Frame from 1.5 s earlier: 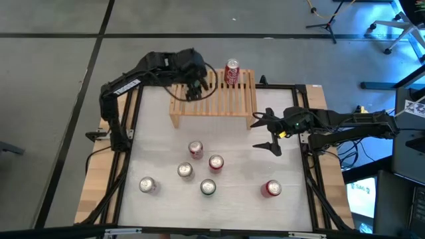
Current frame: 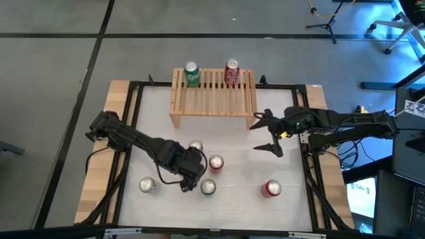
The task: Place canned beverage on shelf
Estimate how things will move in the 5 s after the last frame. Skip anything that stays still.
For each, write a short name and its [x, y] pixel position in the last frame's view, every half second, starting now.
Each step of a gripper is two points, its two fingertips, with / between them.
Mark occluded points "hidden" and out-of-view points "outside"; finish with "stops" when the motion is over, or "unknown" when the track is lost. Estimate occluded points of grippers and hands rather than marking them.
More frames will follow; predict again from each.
silver soda can: hidden hidden hidden hidden hidden hidden [207, 143] [205, 114] [195, 96] [192, 93] [191, 92]
robot's left gripper: [184, 162]/[191, 179] [180, 162]/[187, 178] [182, 164]/[188, 179] [183, 163]/[189, 178] [184, 164]/[189, 176] [186, 161]/[189, 173] [201, 139]/[204, 151] [201, 103]/[206, 113] [188, 90]/[193, 99] [185, 87]/[191, 96] [185, 85]/[191, 96]
robot's right gripper: [253, 148]/[250, 130] [265, 159]/[254, 141] [271, 163]/[258, 148] [272, 163]/[258, 148] [269, 161]/[257, 145] [256, 142]/[254, 124] [252, 143]/[251, 125] stops

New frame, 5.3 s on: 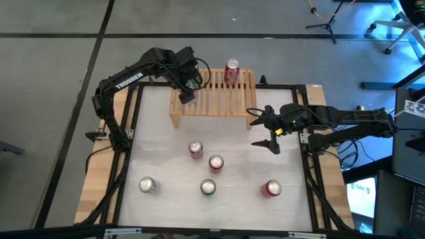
robot's left gripper: [185, 86]/[191, 96] [186, 87]/[191, 98] [188, 87]/[193, 99] [188, 87]/[193, 99] [187, 86]/[194, 100] [187, 86]/[194, 100] [187, 74]/[194, 89] [171, 74]/[179, 93] [180, 103]/[184, 123] [197, 124]/[199, 143] [198, 134]/[197, 154]
robot's right gripper: [251, 144]/[250, 126] [252, 144]/[251, 126] [252, 144]/[251, 126] [252, 144]/[251, 126] [252, 144]/[251, 126] [252, 144]/[251, 126] [252, 144]/[251, 126] [252, 144]/[251, 126] [255, 153]/[252, 137] [263, 171]/[256, 155] [272, 186]/[269, 171]

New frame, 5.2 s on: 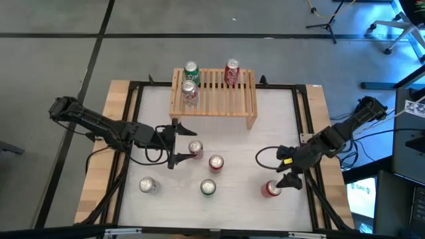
red soda can: [271, 189] [271, 189] [271, 189] [271, 189] [271, 189] [268, 186] [254, 173] [244, 142] [244, 118] [247, 97] [243, 96]
robot's left gripper: [197, 135]/[197, 155] [197, 135]/[197, 155] [197, 135]/[197, 155] [197, 135]/[197, 155] [197, 135]/[197, 155] [197, 135]/[197, 155] [197, 135]/[197, 155] [197, 134]/[197, 153] [197, 131]/[198, 151] [197, 127]/[199, 146] [207, 122]/[212, 139]
robot's right gripper: [276, 186]/[276, 172] [274, 193]/[278, 177] [271, 197]/[276, 181] [269, 197]/[273, 181] [268, 196]/[272, 181] [266, 193]/[270, 180] [256, 179]/[258, 165] [245, 151]/[245, 136] [247, 121]/[248, 107] [249, 104]/[252, 91] [246, 103]/[247, 90]

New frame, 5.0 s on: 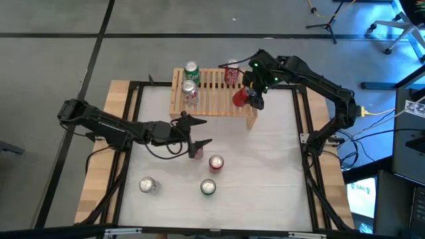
red soda can: [243, 96] [241, 95] [241, 94] [241, 93] [240, 92] [239, 89] [237, 86] stops
robot's left gripper: [207, 122]/[212, 139] [210, 121]/[215, 138] [210, 121]/[215, 138] [210, 121]/[215, 138] [210, 121]/[215, 138] [210, 121]/[215, 138] [210, 118]/[216, 135] [211, 120]/[217, 139] [203, 127]/[210, 143] [198, 131]/[204, 147] [189, 134]/[197, 148]
robot's right gripper: [246, 103]/[247, 90] [244, 101]/[246, 88] [244, 101]/[246, 88] [244, 101]/[246, 88] [244, 97]/[246, 83] [244, 96]/[248, 80] [252, 100]/[255, 84] [257, 107]/[259, 92] [256, 121]/[256, 107] [253, 133]/[251, 119] [250, 143]/[247, 128]

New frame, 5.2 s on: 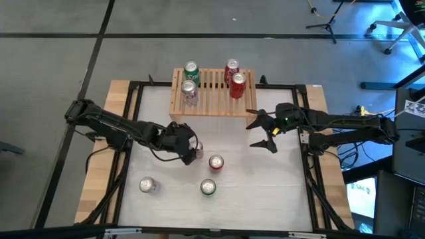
pink soda can: [196, 150] [196, 150] hidden hidden hidden [212, 134] [214, 119] [213, 104] [212, 96] [214, 96] [220, 92]
robot's left gripper: [190, 136]/[199, 150] [192, 141]/[200, 156] [194, 142]/[203, 156] [195, 144]/[202, 154] [196, 145]/[202, 155] [206, 134]/[211, 145] [212, 107]/[217, 120] [209, 91]/[214, 103] [210, 89]/[216, 100] [212, 87]/[217, 98] [217, 82]/[222, 93]

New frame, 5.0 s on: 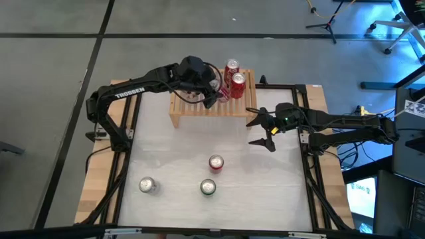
robot's left gripper: [217, 82]/[222, 93] [217, 86]/[222, 96] [217, 87]/[222, 97] [217, 86]/[222, 97] [216, 84]/[222, 95] [216, 83]/[222, 95] [216, 84]/[222, 95] [215, 83]/[222, 96] [216, 81]/[223, 95] [217, 79]/[225, 92] [217, 65]/[226, 80]

